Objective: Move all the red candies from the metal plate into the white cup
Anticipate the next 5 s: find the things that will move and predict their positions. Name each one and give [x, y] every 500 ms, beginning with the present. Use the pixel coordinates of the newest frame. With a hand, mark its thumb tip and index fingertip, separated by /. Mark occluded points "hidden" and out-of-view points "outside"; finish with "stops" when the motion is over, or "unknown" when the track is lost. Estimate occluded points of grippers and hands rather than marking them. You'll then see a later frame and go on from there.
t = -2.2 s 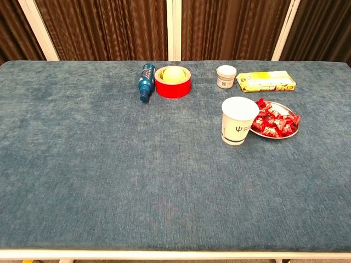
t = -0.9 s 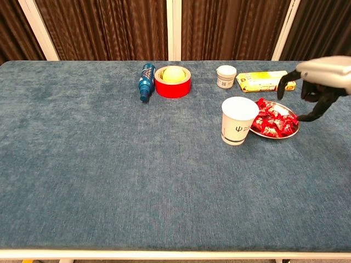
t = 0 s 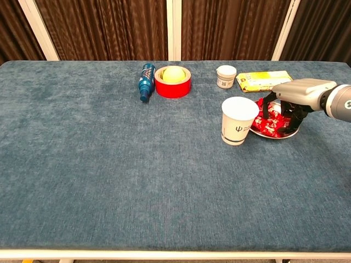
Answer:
red wrapped candy: [278, 123] [279, 118] [271, 76] [253, 100] hidden hidden hidden hidden hidden hidden hidden
red wrapped candy: [258, 124] [258, 124] [258, 124] [258, 124] [258, 124] [258, 124] [257, 124] [256, 123] [255, 93] [244, 96] hidden
five-fingered robot hand: [278, 130]/[266, 117] [277, 121]/[272, 116] [268, 81]/[264, 75] [248, 105]/[236, 98] [265, 95]/[246, 67] [263, 115]/[248, 95] [255, 123]/[243, 105] [254, 123]/[245, 110] [256, 97]/[249, 87] [248, 101]/[240, 92] [265, 113]/[255, 100]

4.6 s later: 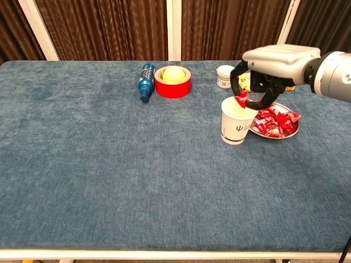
red wrapped candy: [273, 132] [273, 132] [273, 132] [272, 130] [272, 114] [272, 83] hidden hidden hidden hidden hidden
red wrapped candy: [286, 124] [286, 124] [286, 124] [285, 124] [284, 123] [284, 123] [284, 123] [284, 123] [284, 123] [279, 125] [274, 93]
five-fingered robot hand: [246, 104]/[237, 95] [270, 115]/[259, 102] [285, 127]/[273, 112] [280, 133]/[272, 123] [274, 117]/[271, 109] [264, 93]/[258, 84] [265, 102]/[250, 88] [299, 120]/[282, 100] [293, 128]/[284, 116] [285, 127]/[276, 120] [281, 95]/[270, 88]

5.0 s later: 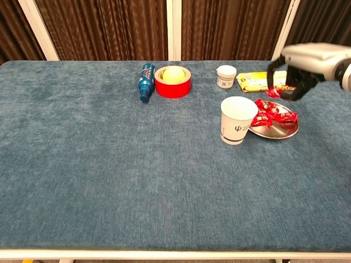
red wrapped candy: [274, 93] [255, 110] [244, 120] stops
red wrapped candy: [272, 110] [272, 110] [272, 110] [272, 110] [271, 111] [268, 112] [265, 105] [265, 75] [242, 98] [231, 114] [230, 116]
five-fingered robot hand: [281, 95]/[270, 88] [265, 101]/[249, 82] [269, 105]/[253, 83] [285, 109]/[275, 95] [278, 115]/[270, 103] [273, 115]/[267, 106] [269, 106]/[264, 99] [270, 77]/[260, 71] [247, 92]/[241, 92] [262, 97]/[248, 78] [268, 113]/[255, 97]

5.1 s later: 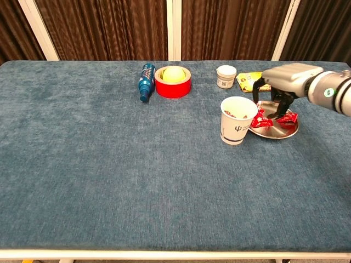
red wrapped candy: [257, 115] [257, 114] [258, 99] [249, 81] [241, 109] [239, 115] stops
red wrapped candy: [263, 122] [273, 129] [275, 130] [275, 130] [275, 130] [275, 130] [275, 130] [270, 119] [249, 94] [241, 109] [240, 114]
five-fingered robot hand: [268, 117]/[256, 102] [258, 119]/[249, 106] [263, 102]/[253, 93] [257, 83]/[246, 70] [265, 93]/[249, 71] [286, 126]/[271, 108] [284, 134]/[272, 122] [277, 122]/[271, 113] [256, 95]/[251, 87] [255, 97]/[238, 71] [274, 105]/[262, 89]

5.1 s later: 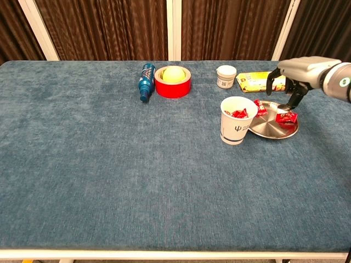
red wrapped candy: [260, 108] [257, 112] [253, 115] [252, 110] [247, 90] [235, 97] [231, 110] stops
red wrapped candy: [287, 117] [287, 117] [286, 117] [286, 117] [286, 117] [286, 117] [286, 117] [286, 117] [284, 113] [281, 105] [259, 92]
five-fingered robot hand: [278, 107]/[269, 94] [264, 115]/[256, 104] [257, 118]/[248, 105] [254, 112]/[247, 102] [253, 93]/[245, 84] [253, 93]/[240, 76] [284, 99]/[267, 76] [304, 115]/[292, 97] [292, 118]/[282, 104] [290, 108]/[279, 98] [267, 93]/[258, 85]

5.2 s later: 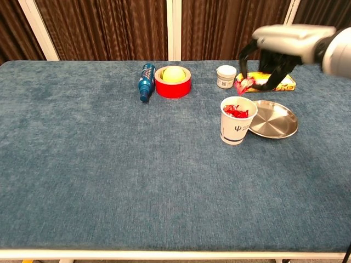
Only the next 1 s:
red wrapped candy: [245, 85] [239, 111] [239, 111]
five-fingered robot hand: [252, 86]/[245, 77] [250, 112]/[230, 90] outside

